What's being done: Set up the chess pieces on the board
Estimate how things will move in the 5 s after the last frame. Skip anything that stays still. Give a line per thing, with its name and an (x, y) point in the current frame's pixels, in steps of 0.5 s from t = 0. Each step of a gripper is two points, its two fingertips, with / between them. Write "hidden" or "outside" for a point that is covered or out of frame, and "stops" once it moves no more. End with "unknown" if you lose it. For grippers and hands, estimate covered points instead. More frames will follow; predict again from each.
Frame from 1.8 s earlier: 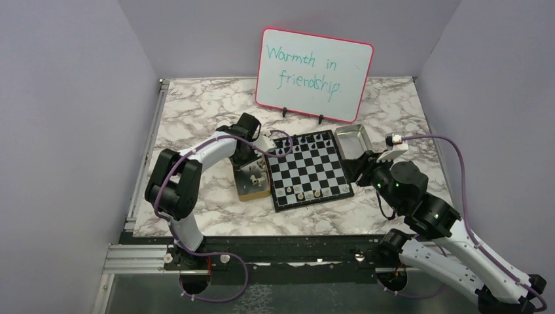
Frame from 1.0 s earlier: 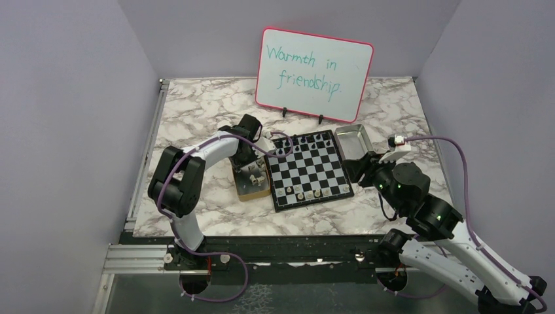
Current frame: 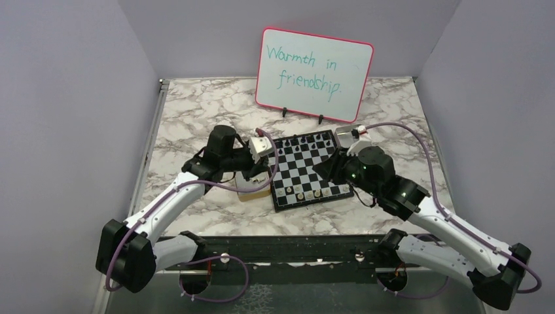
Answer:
white chess piece: (258, 174) (278, 176) (278, 176) (279, 176) (279, 178) (285, 176) (290, 175) (284, 187) hidden hidden hidden
robot's left gripper: (269, 165)/(270, 167) (278, 176)/(279, 178) (280, 177)/(280, 179) (281, 178)/(281, 181) (280, 180)/(280, 183) (279, 169)/(282, 193) (263, 155)/(277, 176) (225, 148)/(249, 149) (217, 159)/(240, 154) (224, 161)/(245, 158) (224, 161)/(246, 158)
robot's right gripper: (314, 167)/(319, 167) (280, 173)/(287, 173) (277, 174)/(285, 174) (278, 177)/(284, 177) (279, 180)/(281, 180) (286, 176)/(287, 175) (293, 172)/(294, 171) (283, 186)/(284, 185) (276, 196)/(277, 195) (280, 198)/(281, 196) (282, 201)/(283, 199)

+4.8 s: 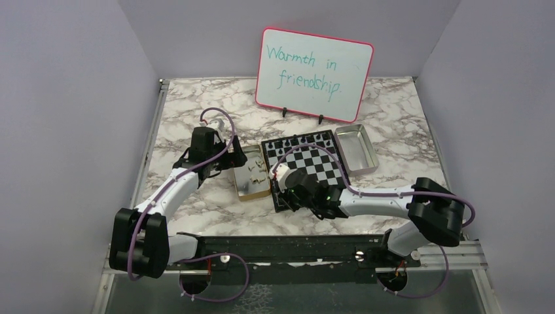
robot's left gripper: (225, 161)/(246, 158) (224, 161)/(246, 158) (227, 161)/(248, 160) (232, 152)/(245, 153) (241, 149)/(250, 153) (245, 152)/(251, 157) (245, 156)/(251, 162) (253, 162)/(258, 167) (252, 163)/(257, 170) (251, 167)/(252, 169) (252, 160)/(254, 162)
robot's right gripper: (281, 198)/(282, 197) (281, 201)/(283, 199) (280, 204)/(285, 198) (280, 196)/(291, 187) (292, 188)/(303, 180) (301, 187)/(313, 180) (302, 189)/(314, 182) (306, 186)/(318, 178) (310, 185)/(322, 177) (313, 187)/(326, 180) (315, 186)/(327, 180)

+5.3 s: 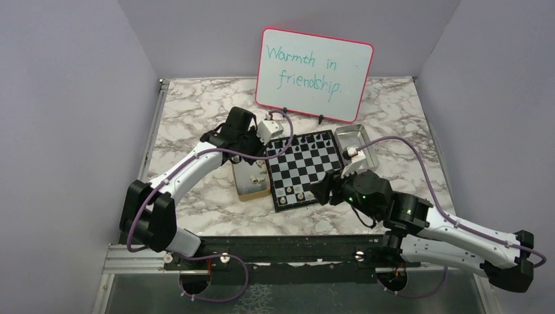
white chess pawn: (254, 162) (264, 165) (273, 175) (277, 177) (278, 177) (284, 178) (295, 174) hidden hidden hidden hidden
robot's left gripper: (261, 154)/(262, 156) (273, 158)/(274, 160) (278, 170)/(278, 173) (279, 174)/(280, 177) (279, 176)/(280, 178) (278, 170)/(279, 185) (267, 161)/(277, 184) (247, 159)/(268, 169) (225, 154)/(250, 162) stops
robot's right gripper: (309, 186)/(321, 181) (291, 182)/(300, 180) (281, 176)/(287, 175) (280, 172)/(284, 172) (277, 174)/(280, 175) (279, 176)/(280, 176) (298, 170)/(298, 170) (304, 175)/(304, 175) (307, 176)/(308, 176) (307, 182)/(307, 182) (307, 184)/(307, 184)

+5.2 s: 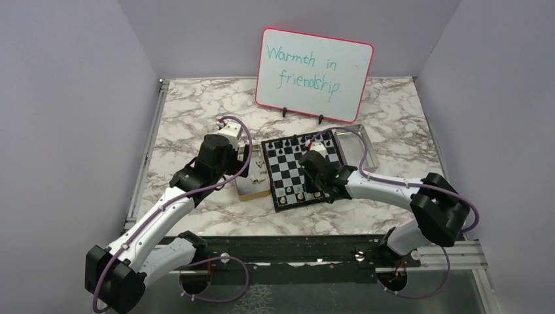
robot's left gripper: (222, 154)/(248, 161) (222, 154)/(248, 161) (223, 155)/(248, 162) (240, 150)/(249, 153) (249, 151)/(256, 156) (255, 154)/(260, 159) (256, 158)/(260, 162) (255, 158)/(259, 162) (255, 160)/(257, 162) (255, 159)/(257, 161) (261, 155)/(263, 156)
robot's right gripper: (306, 185)/(307, 184) (304, 185)/(308, 184) (300, 175)/(308, 174) (310, 161)/(318, 160) (324, 163)/(332, 161) (325, 163)/(333, 161) (330, 164)/(337, 162) (332, 165)/(339, 163) (333, 166)/(340, 164) (331, 168)/(338, 168) (312, 177)/(318, 177)

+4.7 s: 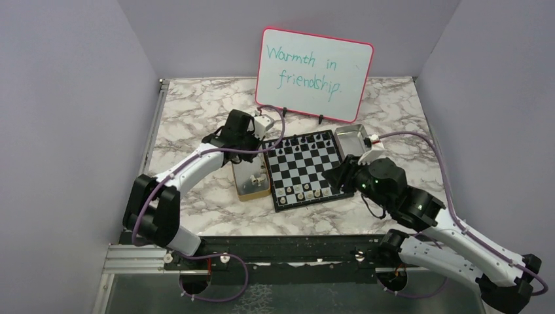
white chess pawn: (255, 159) (268, 174) (273, 180) (276, 185) (277, 186) (280, 186) (296, 182) (310, 178) hidden hidden (316, 185)
robot's left gripper: (255, 153)/(257, 154) (268, 169)/(269, 171) (277, 180)/(277, 182) (279, 187)/(279, 190) (279, 190)/(279, 193) (280, 190)/(279, 194) (278, 176)/(279, 203) (263, 161)/(278, 179) (237, 149)/(259, 163) (229, 148)/(253, 161) (228, 148)/(252, 160)
robot's right gripper: (323, 172)/(330, 172) (304, 179)/(310, 179) (284, 182)/(289, 182) (281, 186)/(285, 185) (278, 188)/(281, 188) (280, 190)/(280, 190) (294, 182)/(295, 182) (314, 175)/(314, 175) (316, 175)/(316, 175) (314, 175)/(315, 175) (314, 179)/(314, 179)

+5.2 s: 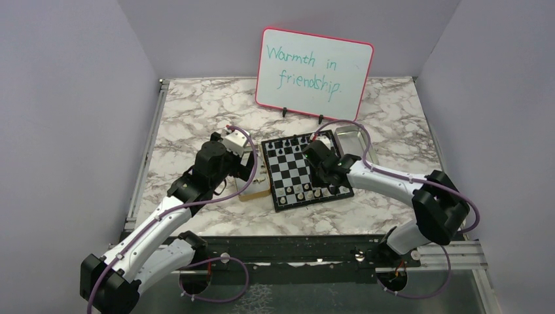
robot's left gripper: (228, 148)/(252, 160) (228, 148)/(252, 160) (228, 148)/(252, 160) (228, 148)/(252, 160) (228, 148)/(252, 161) (235, 153)/(256, 162) (249, 159)/(257, 161) (246, 156)/(255, 159) (249, 163)/(256, 166) (249, 172)/(255, 172) (249, 177)/(255, 177)
robot's right gripper: (315, 181)/(315, 181) (316, 182)/(316, 182) (315, 182)/(316, 182) (315, 183)/(317, 183) (313, 183)/(318, 182) (312, 169)/(321, 168) (322, 160)/(331, 159) (326, 165)/(335, 163) stops

